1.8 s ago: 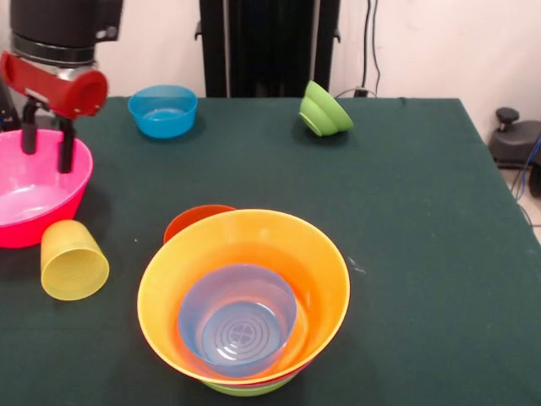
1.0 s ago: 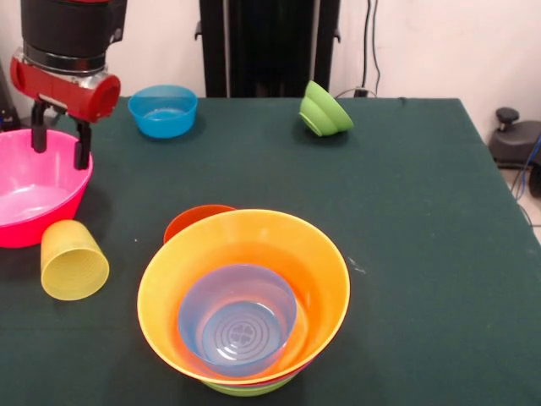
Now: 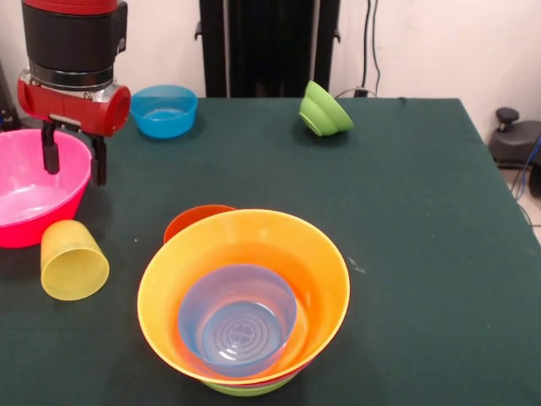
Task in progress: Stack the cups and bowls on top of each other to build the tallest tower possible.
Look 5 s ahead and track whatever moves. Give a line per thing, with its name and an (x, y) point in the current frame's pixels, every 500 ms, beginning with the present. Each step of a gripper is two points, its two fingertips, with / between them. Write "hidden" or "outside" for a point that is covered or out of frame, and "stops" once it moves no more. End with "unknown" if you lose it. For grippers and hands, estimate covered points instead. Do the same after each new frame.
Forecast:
gripper: (95, 186)/(62, 177) (97, 193)/(64, 184) (114, 217)/(80, 209) (127, 235)/(94, 227) (111, 202)/(79, 194) (48, 133)/(13, 121) (44, 128)/(9, 116) (53, 132)/(20, 121) (66, 111)/(36, 101) (73, 103)/(45, 93) (107, 141)/(77, 134)

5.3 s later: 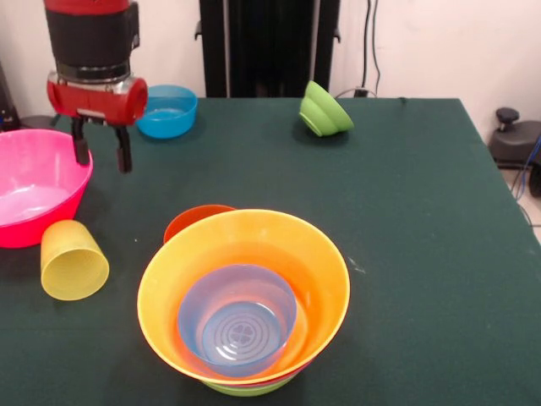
gripper: (122, 174)/(92, 168) (126, 191)/(94, 193) (132, 201)/(99, 206) (126, 183)/(91, 187) (90, 142)/(51, 144) (83, 141)/(45, 141) (111, 155)/(74, 154) (118, 171)/(83, 170) (111, 175)/(76, 174) (105, 176)/(71, 175) (112, 190)/(83, 189)

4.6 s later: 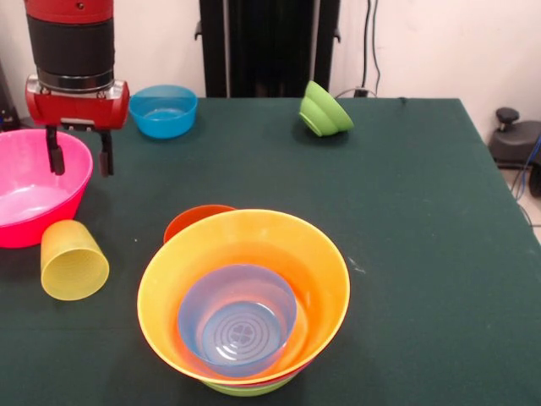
gripper: (105, 179)/(70, 177) (108, 190)/(89, 190) (106, 194)/(106, 194) (101, 190)/(101, 190) (36, 150)/(36, 150) (20, 149)/(20, 149) (58, 175)/(58, 175) (91, 191)/(77, 189) (106, 196)/(74, 193) (108, 198)/(76, 195) (101, 210)/(71, 207)

